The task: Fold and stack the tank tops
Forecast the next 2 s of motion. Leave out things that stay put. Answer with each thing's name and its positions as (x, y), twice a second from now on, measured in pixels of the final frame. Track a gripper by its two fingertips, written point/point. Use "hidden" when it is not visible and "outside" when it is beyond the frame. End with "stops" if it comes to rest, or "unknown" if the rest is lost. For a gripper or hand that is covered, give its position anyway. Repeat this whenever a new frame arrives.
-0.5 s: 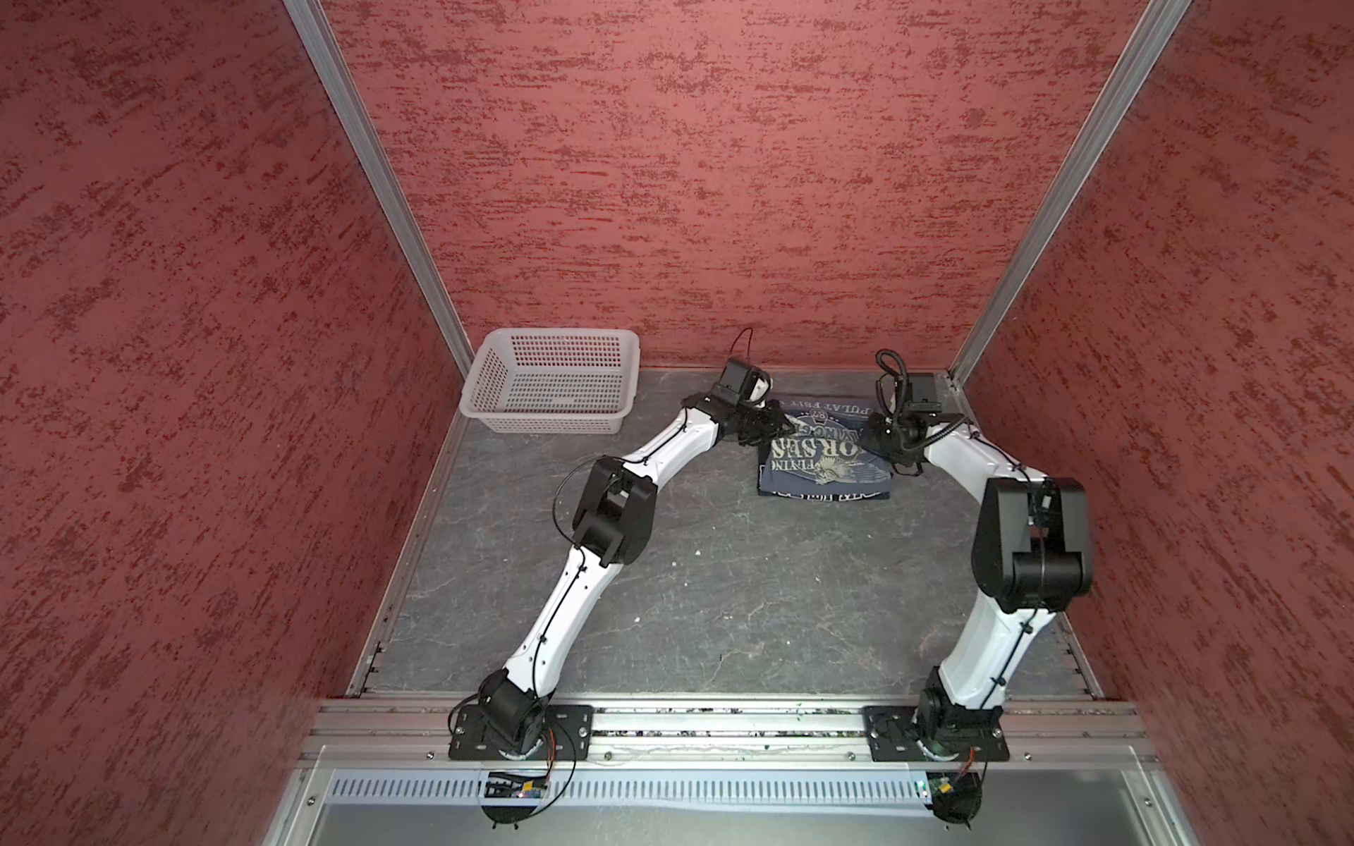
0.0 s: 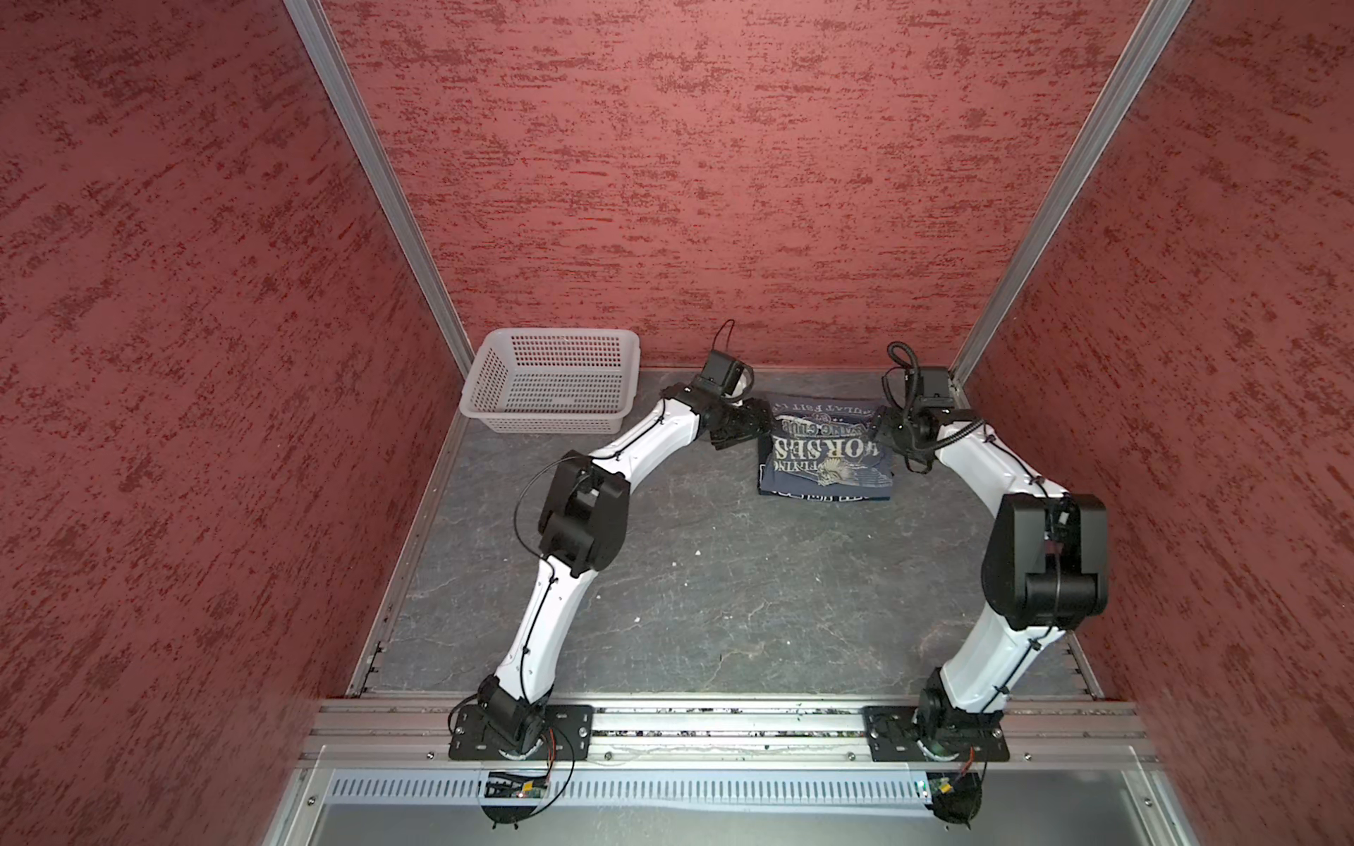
folded navy printed tank top: (825, 450) (825, 450) (833, 443) (860, 437) (876, 436)
robot's left gripper: (745, 436)/(778, 426) (677, 453)/(715, 441) (617, 469)/(659, 451) (564, 473)/(606, 451) (519, 481)/(566, 457)
robot's right gripper: (874, 430)/(910, 445) (832, 444)/(875, 453) (816, 460)/(859, 466) (870, 441)/(914, 450) (887, 424)/(938, 441)

